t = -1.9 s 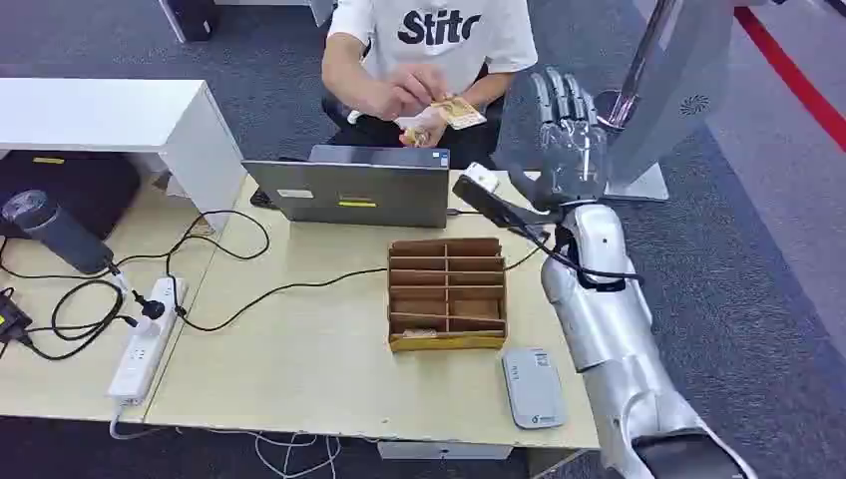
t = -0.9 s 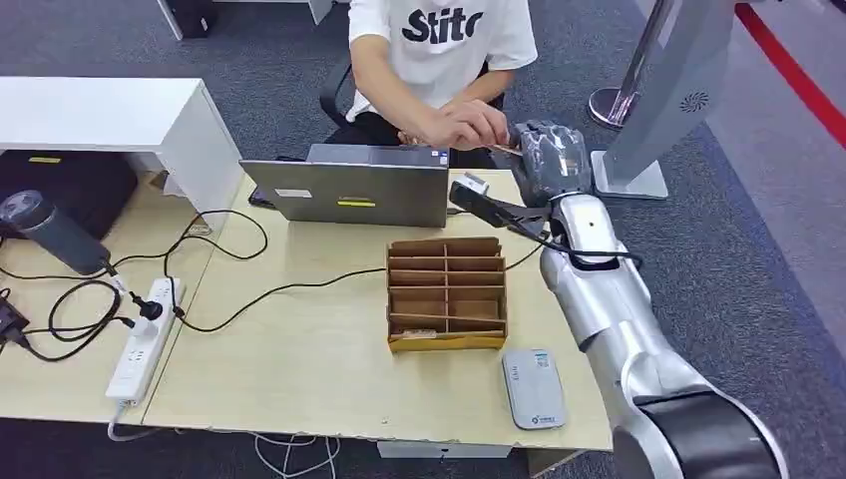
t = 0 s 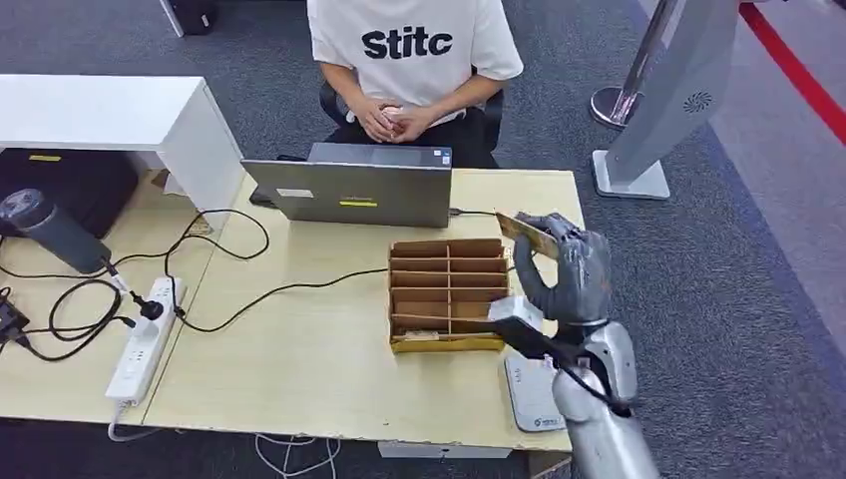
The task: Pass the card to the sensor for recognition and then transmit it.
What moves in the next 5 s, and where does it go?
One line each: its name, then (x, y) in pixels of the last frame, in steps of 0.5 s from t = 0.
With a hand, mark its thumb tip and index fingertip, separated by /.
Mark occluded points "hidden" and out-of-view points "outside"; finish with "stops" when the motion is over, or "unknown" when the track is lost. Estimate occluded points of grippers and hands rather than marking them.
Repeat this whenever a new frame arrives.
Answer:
gold card: (527, 236) (582, 307) (537, 351) (534, 347) (538, 288) (444, 140) (412, 125) (379, 109) (373, 114) (385, 122) (390, 122)
robot hand: (521, 239)/(520, 216) (575, 310)/(583, 291) (531, 353)/(535, 332) (531, 349)/(533, 329) (535, 291)/(537, 273) (446, 150)/(446, 120) (435, 148)/(430, 100) (425, 146)/(415, 80) (421, 225)/(404, 144) (396, 341)/(368, 261) (370, 386)/(339, 309)
human hand on the left: (395, 115)/(394, 134) (393, 114)/(394, 132) (377, 101)/(374, 130) (378, 102)/(374, 130) (379, 102)/(377, 131) (374, 114)/(375, 131) (369, 108)/(367, 127) (363, 102)/(359, 122) (372, 107)/(367, 128) (388, 111)/(383, 133) (392, 110)/(388, 134)
human hand on the right: (393, 116)/(393, 135) (391, 116)/(389, 134) (383, 60)/(374, 90) (369, 0)/(344, 4) (369, 0)/(344, 1) (377, 75)/(366, 90) (375, 80)/(368, 98) (373, 84)/(371, 107) (380, 102)/(376, 121) (389, 113)/(385, 131) (392, 115)/(389, 134)

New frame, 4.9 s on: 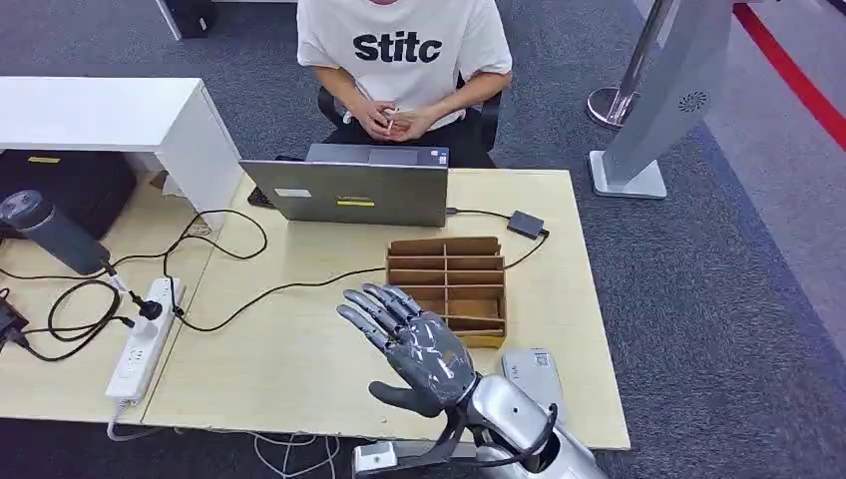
beige card: hidden hidden hidden hidden (419, 337) (419, 337) (419, 337) (419, 337) (419, 337) (420, 332) (426, 304)
robot hand: (370, 386)/(338, 308) (371, 385)/(341, 311) (381, 376)/(360, 301) (393, 370)/(379, 295) (406, 365)/(395, 291) (409, 364)/(398, 290) (409, 364)/(399, 291) (410, 364)/(400, 291) (411, 362)/(402, 290) (414, 354)/(407, 287) (423, 320)/(418, 271)

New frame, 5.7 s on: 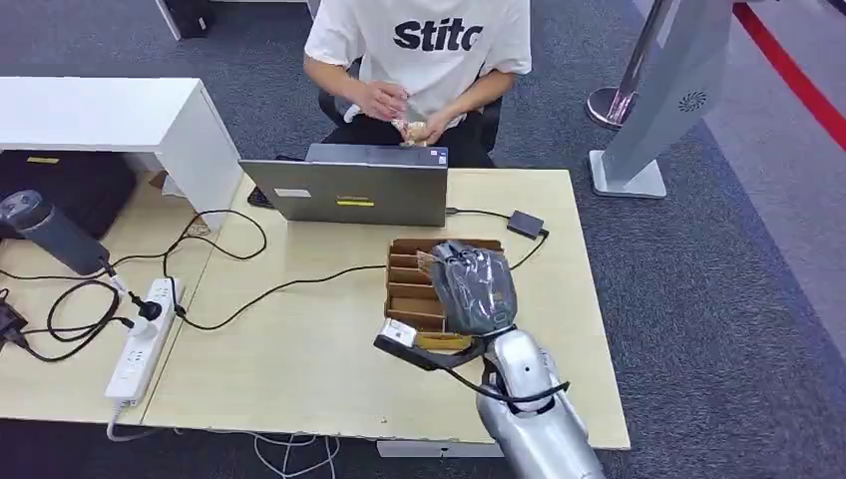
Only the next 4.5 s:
beige card: (434, 265) (430, 192) (416, 139) (404, 137) (403, 120) (397, 127) (393, 131) (393, 128) stops
robot hand: (435, 271)/(434, 250) (433, 198)/(434, 176) (420, 147)/(422, 123) (421, 167)/(429, 126) (438, 198)/(460, 121) (577, 210)/(582, 149) (691, 356)/(705, 311) outside outside outside
human hand on the left: (406, 97)/(400, 114) (414, 131)/(400, 162) (403, 133)/(406, 157) (392, 129)/(397, 148) (394, 116)/(392, 129) (392, 123)/(385, 137) (394, 124)/(383, 141) (395, 120)/(386, 140) stops
human hand on the right: (416, 127)/(407, 139) (415, 136)/(406, 142) outside outside (400, 122)/(400, 130) (396, 127)/(392, 137) (391, 130)/(389, 141) (393, 129)/(390, 141) stops

